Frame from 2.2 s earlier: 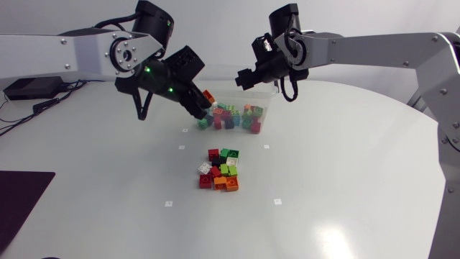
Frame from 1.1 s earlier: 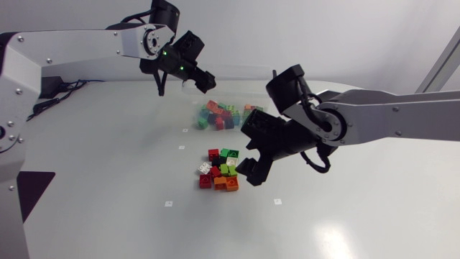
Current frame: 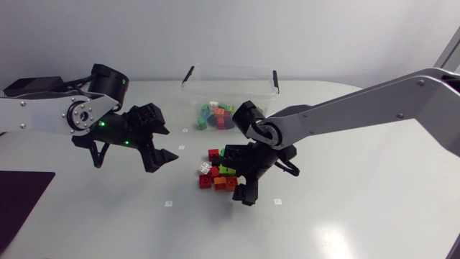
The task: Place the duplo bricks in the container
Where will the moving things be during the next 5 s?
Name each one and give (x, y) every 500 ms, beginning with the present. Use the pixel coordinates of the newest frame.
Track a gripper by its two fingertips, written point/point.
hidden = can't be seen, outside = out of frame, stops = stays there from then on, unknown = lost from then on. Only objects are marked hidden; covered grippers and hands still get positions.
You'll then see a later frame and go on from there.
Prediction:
orange duplo brick: (232, 184) (230, 186) (236, 181) (246, 161) (255, 134) (253, 94) (247, 97) (242, 116) stops
red duplo brick: (205, 181) (204, 181) (204, 181) (204, 181) (203, 180) (197, 177) (201, 144) (208, 102) (212, 79) hidden (220, 106)
robot's left gripper: (169, 135)/(178, 162) (170, 150)/(176, 178) (192, 173)/(193, 202) (200, 178)/(202, 205) (207, 180)/(208, 195) (201, 180)/(202, 190) (199, 145)/(202, 154) (208, 96)/(213, 103) (207, 64)/(214, 69) (209, 62)/(220, 68) (190, 53)/(212, 66)
robot's right gripper: (234, 203)/(238, 179) (233, 203)/(235, 185) (235, 195)/(236, 186) (250, 167)/(252, 158) (256, 141)/(259, 133) (252, 96)/(258, 91) (247, 81)/(254, 78) (241, 87)/(261, 77) (255, 108)/(277, 95) (246, 149)/(262, 129) (241, 167)/(253, 146)

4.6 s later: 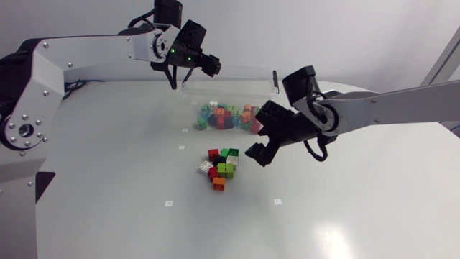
dark green duplo brick: (234, 153) (234, 153) (234, 153) (234, 153) (234, 153) (237, 153) (247, 149) (256, 146) (263, 147) (265, 121) (261, 102)
robot's left gripper: (206, 61)/(221, 69) (183, 47)/(207, 60) (158, 50)/(185, 65) (141, 89)/(165, 109) (141, 123)/(159, 147) (173, 161)/(184, 185) (191, 165)/(203, 188) (213, 177)/(214, 208) (218, 176)/(217, 205) (214, 194)/(211, 222) (219, 189)/(217, 217)
robot's right gripper: (245, 158)/(259, 137) (240, 166)/(252, 146) (236, 161)/(247, 142) (235, 164)/(242, 143) (235, 162)/(239, 146) (236, 166)/(238, 158) (250, 153)/(252, 145) (259, 158)/(261, 150) (264, 158)/(267, 150) (264, 144)/(268, 136) (262, 97)/(267, 90)

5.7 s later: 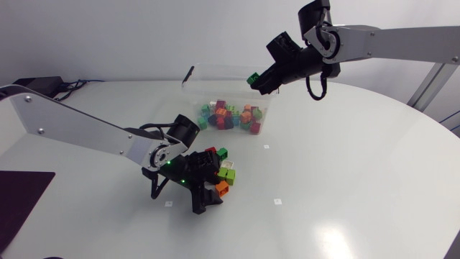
orange duplo brick: (245, 117) (245, 117) (257, 122) (257, 122) (257, 122) (257, 122) hidden hidden hidden hidden hidden
dark green duplo brick: (254, 79) (248, 63) (244, 115) (244, 115) (244, 115) (244, 115) hidden hidden hidden hidden hidden
orange duplo brick: (222, 189) (222, 188) (223, 186) (218, 190) (209, 165) (206, 104) (207, 86) (210, 97) (212, 106) stops
robot's left gripper: (218, 187)/(221, 207) (220, 185)/(225, 202) (222, 188)/(225, 198) (216, 191)/(218, 200) (205, 165)/(208, 173) (198, 95)/(203, 100) (205, 68)/(211, 72) (206, 66)/(217, 73) (185, 70)/(204, 84) (154, 83)/(174, 101) (172, 135)/(187, 159)
robot's right gripper: (251, 89)/(257, 84) (245, 73)/(252, 69) (240, 75)/(258, 64) (257, 100)/(275, 84) (247, 164)/(259, 143) (242, 186)/(253, 164) (238, 195)/(248, 172) (231, 188)/(242, 166) (229, 184)/(238, 164) (229, 183)/(233, 173) (244, 171)/(247, 163)

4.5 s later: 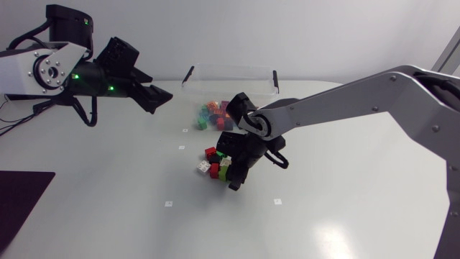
lime green duplo brick: hidden hidden (253, 136) (254, 102) (251, 81) (248, 82) (246, 94) (244, 105) (243, 110) (243, 110) hidden
white duplo brick: (203, 168) (203, 168) (203, 168) (203, 168) (204, 167) (204, 146) (203, 112) (202, 77) (206, 72) (206, 95) (201, 117)
robot's left gripper: (154, 83)/(174, 101) (172, 135)/(187, 159) (187, 165)/(202, 186) (193, 160)/(208, 177) (200, 167)/(206, 174) (197, 160)/(202, 166) (189, 132)/(196, 139) (195, 76)/(203, 81) (205, 68)/(212, 72) (191, 69)/(211, 80) (154, 71)/(178, 86)
robot's right gripper: (229, 183)/(233, 173) (244, 171)/(247, 163) (252, 147)/(257, 138) (252, 124)/(258, 117) (247, 78)/(255, 74) (244, 75)/(251, 72) (238, 78)/(257, 70) (254, 95)/(277, 83) (248, 140)/(266, 123) (232, 181)/(245, 160) (221, 183)/(232, 162)

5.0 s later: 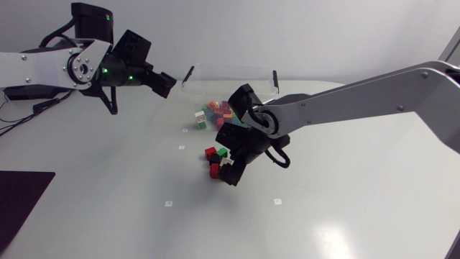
lime green duplo brick: (224, 173) hidden hidden hidden (236, 116) (242, 90) (243, 78) (244, 103) (244, 122) (244, 122) hidden
cream white duplo brick: (226, 163) hidden hidden hidden hidden hidden hidden (252, 117) (252, 117) (252, 117) hidden
red duplo brick: (211, 153) (211, 153) (211, 153) (211, 152) (211, 152) (211, 151) (210, 145) (206, 124) (206, 82) (214, 65) (218, 93)
robot's left gripper: (154, 71)/(178, 86) (147, 96)/(169, 114) (158, 105)/(177, 126) (186, 142)/(197, 163) (200, 140)/(210, 162) (209, 139)/(218, 161) (212, 154)/(214, 160) (209, 126)/(211, 133) (207, 83)/(211, 89) (218, 68)/(222, 73) (214, 68)/(229, 80)
robot's right gripper: (221, 183)/(232, 162) (218, 182)/(225, 166) (225, 183)/(229, 174) (233, 156)/(238, 147) (233, 116)/(240, 109) (239, 84)/(247, 80) (240, 76)/(248, 73) (237, 77)/(256, 71) (247, 79)/(271, 68) (239, 119)/(259, 104) (226, 151)/(242, 136)

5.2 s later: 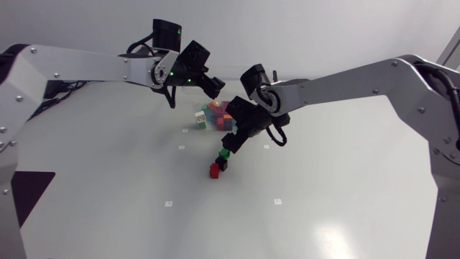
bright green duplo brick: (224, 153) hidden (225, 155) (226, 155) (236, 117) (243, 89) (242, 100) (241, 109) (241, 109) hidden hidden
red duplo brick: (214, 170) (214, 170) (213, 171) (213, 171) (213, 171) (213, 169) (209, 157) (208, 137) (215, 91) hidden hidden
robot's left gripper: (209, 72)/(226, 87) (195, 80)/(212, 102) (196, 124)/(204, 151) (198, 138)/(201, 166) (210, 163)/(209, 190) (217, 167)/(216, 185) (211, 169)/(211, 178) (208, 137)/(209, 148) (215, 81)/(219, 89) (220, 65)/(224, 72) (200, 55)/(218, 69)
robot's right gripper: (224, 150)/(239, 135) (220, 161)/(234, 145) (220, 160)/(229, 149) (225, 157)/(230, 151) (234, 114)/(240, 109) (241, 81)/(248, 78) (239, 67)/(246, 66) (230, 81)/(243, 77) (239, 79)/(260, 72) (231, 131)/(250, 116) (223, 170)/(240, 153)

